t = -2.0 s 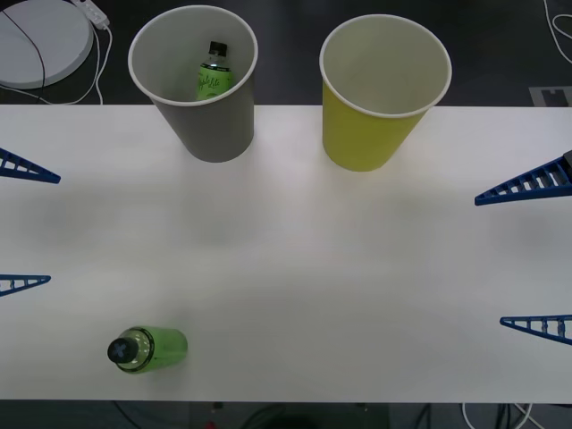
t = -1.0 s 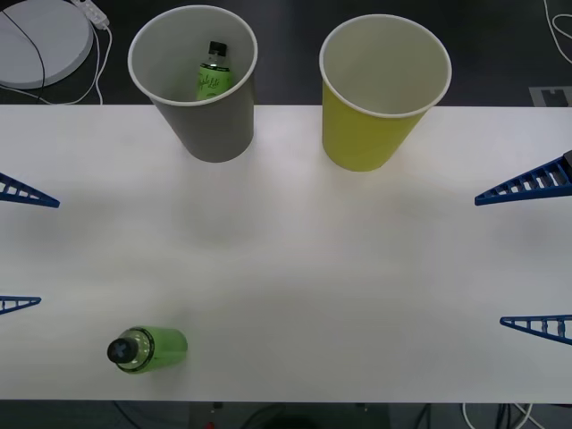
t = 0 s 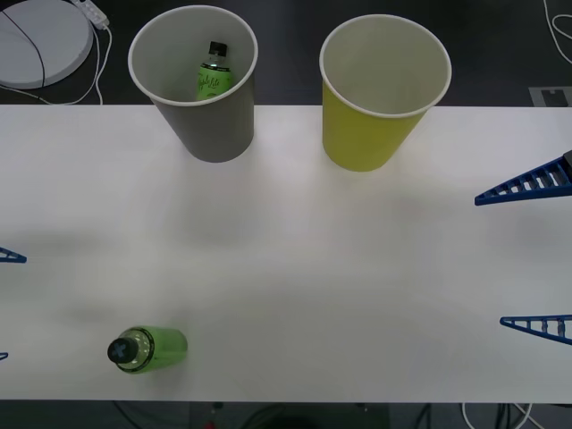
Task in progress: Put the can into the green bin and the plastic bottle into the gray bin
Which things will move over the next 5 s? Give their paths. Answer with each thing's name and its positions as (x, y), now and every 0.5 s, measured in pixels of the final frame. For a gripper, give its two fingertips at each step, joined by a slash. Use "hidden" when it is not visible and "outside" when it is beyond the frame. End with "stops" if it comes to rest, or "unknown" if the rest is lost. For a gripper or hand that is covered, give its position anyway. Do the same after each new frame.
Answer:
robot's left gripper: (7, 350)/(25, 262) (4, 377)/(14, 290) (25, 412)/(35, 324) (41, 427)/(43, 343) (62, 427)/(58, 348) (83, 426)/(72, 351) (107, 412)/(89, 341) (131, 398)/(110, 331) (151, 389)/(129, 324) (162, 380)/(139, 316) (169, 371)/(144, 308)

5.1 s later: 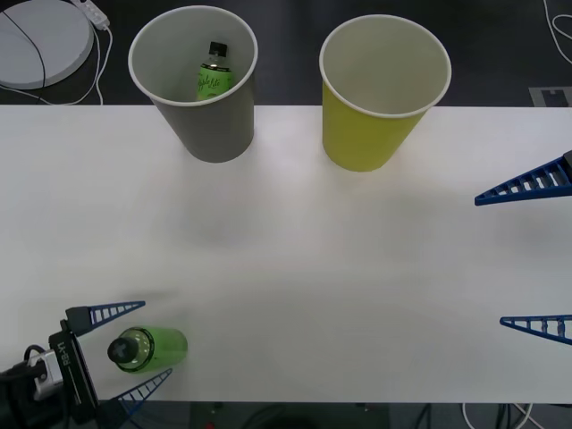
green-labeled plastic bottle with black cap: (149, 349) (149, 349) (150, 350) (149, 350) (145, 347) (123, 338) (104, 319) (85, 299) (73, 278) (57, 266) (41, 246)
robot's left gripper: (170, 369)/(146, 307) (182, 373)/(159, 309) (181, 366)/(163, 316) (175, 348)/(169, 332) (172, 345)/(166, 329) (152, 331)/(143, 316) (131, 311)/(121, 297) (114, 282)/(101, 269) (102, 258)/(87, 247) (89, 246)/(74, 235) (75, 233)/(60, 222)

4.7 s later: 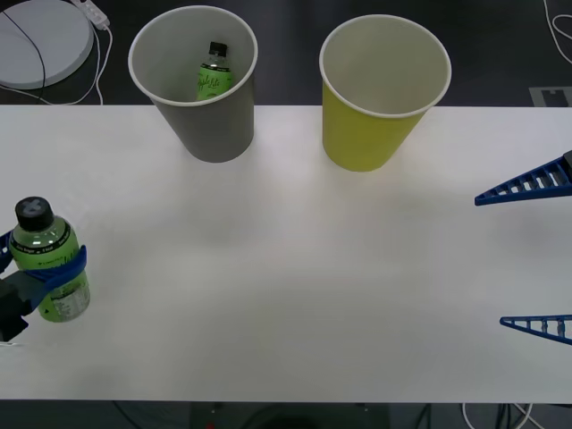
green-labeled plastic bottle with black cap: (51, 262) (35, 239) (29, 204) (32, 172) (28, 151) (19, 132) (5, 110) (1, 93) (16, 71) (35, 48) (58, 25)
robot's left gripper: (84, 243)/(69, 232) (69, 223)/(54, 212) (61, 187)/(45, 176) (65, 155)/(50, 144) (61, 141)/(47, 129) (57, 123)/(44, 111) (39, 104)/(28, 91) (30, 88)/(19, 74) (40, 74)/(31, 60) (71, 47)/(63, 34) (102, 17)/(94, 4)

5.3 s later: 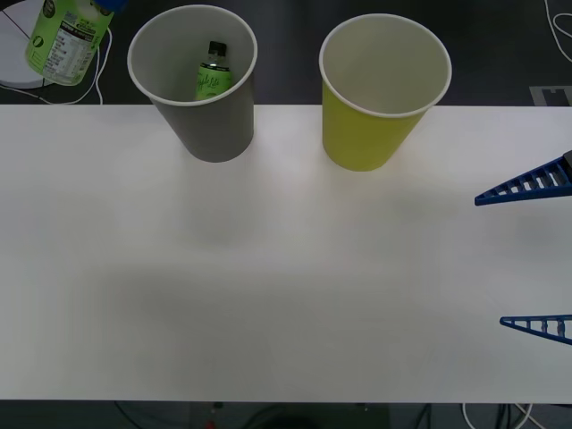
green-labeled plastic bottle with black cap: (82, 11) (112, 0) (140, 0) (157, 0) (172, 3) (189, 31) (213, 78) stops
robot's left gripper: (124, 4)/outside outside outside outside outside outside outside outside (189, 21)/outside (151, 57)/(122, 8) (112, 128)/(94, 68)

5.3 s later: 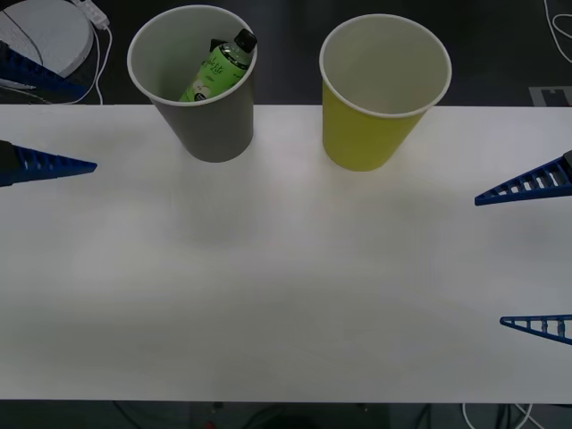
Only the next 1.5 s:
robot's left gripper: (92, 167)/(82, 98) (59, 228)/(60, 148) (50, 277)/(59, 194) (53, 296)/(64, 210)

